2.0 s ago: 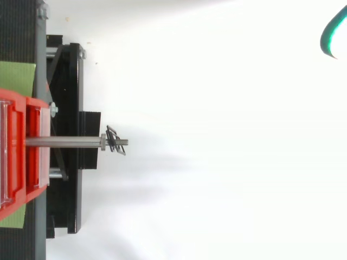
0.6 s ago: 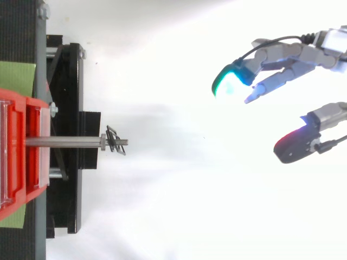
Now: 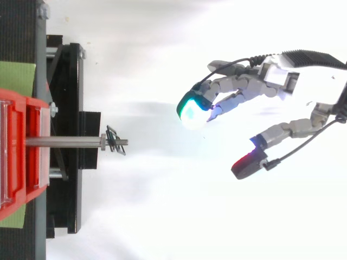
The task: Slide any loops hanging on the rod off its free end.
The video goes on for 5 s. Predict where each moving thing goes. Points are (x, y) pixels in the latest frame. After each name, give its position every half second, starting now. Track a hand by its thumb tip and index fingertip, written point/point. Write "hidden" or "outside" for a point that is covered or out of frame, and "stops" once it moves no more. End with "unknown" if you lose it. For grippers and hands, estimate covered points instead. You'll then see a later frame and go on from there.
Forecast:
black rectangular loop: (118, 142) (118, 142) (118, 142) (118, 142) (118, 142) (118, 142) (118, 142) (117, 143) (116, 144) (118, 144) (123, 147)
black rectangular loop: (112, 140) (112, 140) (112, 140) (112, 140) (112, 140) (112, 140) (112, 140) (113, 140) (114, 140) (116, 141) (121, 143)
five-fingered robot hand: (228, 165)/(189, 125) (197, 158)/(157, 115) (175, 158)/(133, 117) (153, 165)/(107, 124) (143, 169)/(94, 128) (135, 171)/(91, 134) (130, 174)/(90, 138) (126, 173)/(96, 146) (120, 166)/(102, 152) (119, 162)/(106, 154) (125, 166)/(112, 158)

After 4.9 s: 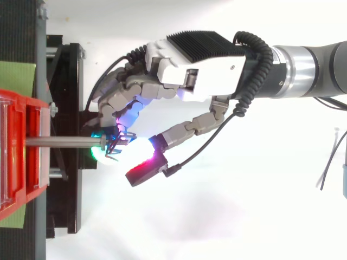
black rectangular loop: (120, 147) (138, 148) (157, 140) (177, 120) (197, 100) (207, 89) (205, 88) (206, 92) (205, 101) (208, 101) (211, 101)
black rectangular loop: (117, 143) (136, 144) (155, 137) (174, 117) (193, 96) (202, 80) (199, 77) (197, 107) (187, 145) (181, 147) (175, 149)
five-fingered robot hand: (121, 166)/(108, 159) (140, 165)/(127, 157) (158, 158)/(146, 149) (176, 142)/(164, 130) (194, 125)/(182, 111) (203, 102)/(194, 99) (201, 92)/(195, 99) (203, 105)/(195, 100) (204, 108)/(195, 101) (204, 107)/(196, 101) (204, 106)/(198, 102)

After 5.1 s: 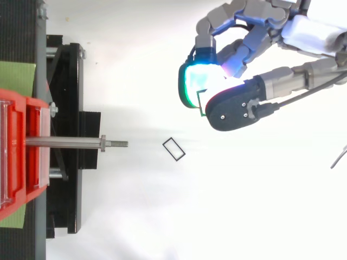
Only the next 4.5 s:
robot's hand: (230, 89) (243, 85) (237, 84) (234, 82) (233, 86) stops

